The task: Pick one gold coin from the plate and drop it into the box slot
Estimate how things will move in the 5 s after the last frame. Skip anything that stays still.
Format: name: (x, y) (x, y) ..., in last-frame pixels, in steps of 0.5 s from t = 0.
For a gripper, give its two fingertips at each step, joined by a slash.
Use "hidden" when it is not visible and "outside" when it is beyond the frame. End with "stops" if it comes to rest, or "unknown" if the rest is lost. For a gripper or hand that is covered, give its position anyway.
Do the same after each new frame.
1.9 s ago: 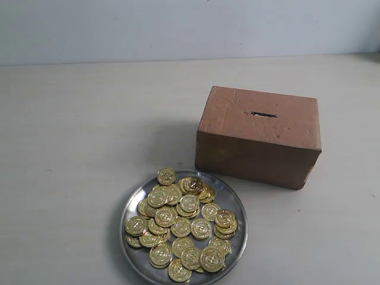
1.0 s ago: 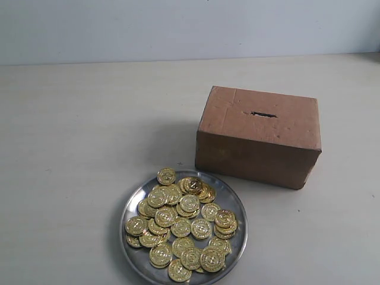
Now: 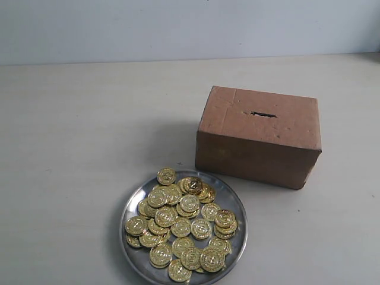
robot's right gripper: outside outside (324, 4)/(324, 4) (232, 125)/(233, 125) (203, 227)/(206, 211) (193, 235)/(197, 207) (196, 244)/(200, 217) (201, 238)/(208, 212) (196, 247)/(202, 219) (201, 240)/(207, 218) (197, 221)/(201, 209)

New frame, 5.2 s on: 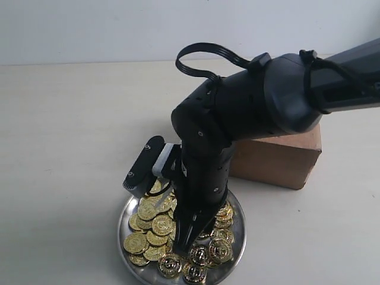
robot's left gripper: outside outside outside outside outside outside outside outside outside outside (106, 171)/(116, 146)
robot's right gripper: (193, 233)/(202, 207) (195, 243)/(204, 221) (195, 243)/(203, 222) (195, 237)/(207, 211) (188, 242)/(203, 219) (190, 242)/(204, 222) (192, 236)/(206, 216) (176, 225)/(192, 203) (185, 219)/(200, 193) (186, 214)/(200, 187) (189, 204)/(203, 176)

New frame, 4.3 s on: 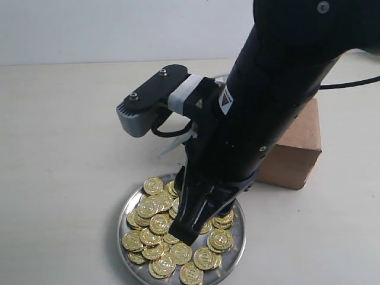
gold coin: hidden hidden hidden hidden hidden hidden (194, 182) (193, 181) (193, 180) hidden (194, 170)
robot's left gripper: outside (68, 154)/(80, 125) (142, 175)/(153, 155) (176, 176)/(190, 159) (183, 184)/(201, 159) (190, 179)/(203, 158) (204, 191)/(219, 170) (208, 186)/(216, 174) (211, 181)/(214, 177) (216, 172)/(216, 171) (208, 183)/(209, 182)
robot's right gripper: (185, 218)/(200, 191) (188, 204)/(203, 177) (191, 206)/(205, 178) (192, 207)/(206, 179) (197, 199)/(209, 172) (194, 196)/(207, 168) (193, 195)/(206, 167) (192, 194)/(205, 167) (192, 193)/(205, 166) (189, 198)/(208, 158) (217, 204)/(247, 144)

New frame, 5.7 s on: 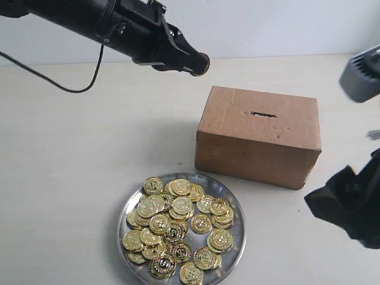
gold coin: (199, 65) (245, 74) (270, 90) (266, 108) (265, 110) hidden hidden hidden hidden hidden hidden
robot's left gripper: (209, 68)/(209, 69) (258, 89)/(258, 90) (275, 101)/(275, 102) (271, 111)/(271, 112) (270, 113)/(270, 114) (270, 105)/(269, 119) (283, 63)/(283, 63) (274, 143)/(274, 144) (139, 200)/(138, 202) (14, 182)/(14, 184) outside
robot's right gripper: (310, 205)/(375, 165) (374, 214)/outside (376, 227)/outside (374, 238)/outside (375, 240)/outside (375, 240)/outside (357, 176)/outside (316, 147)/(378, 97) (302, 138)/(362, 87) (321, 125)/outside outside

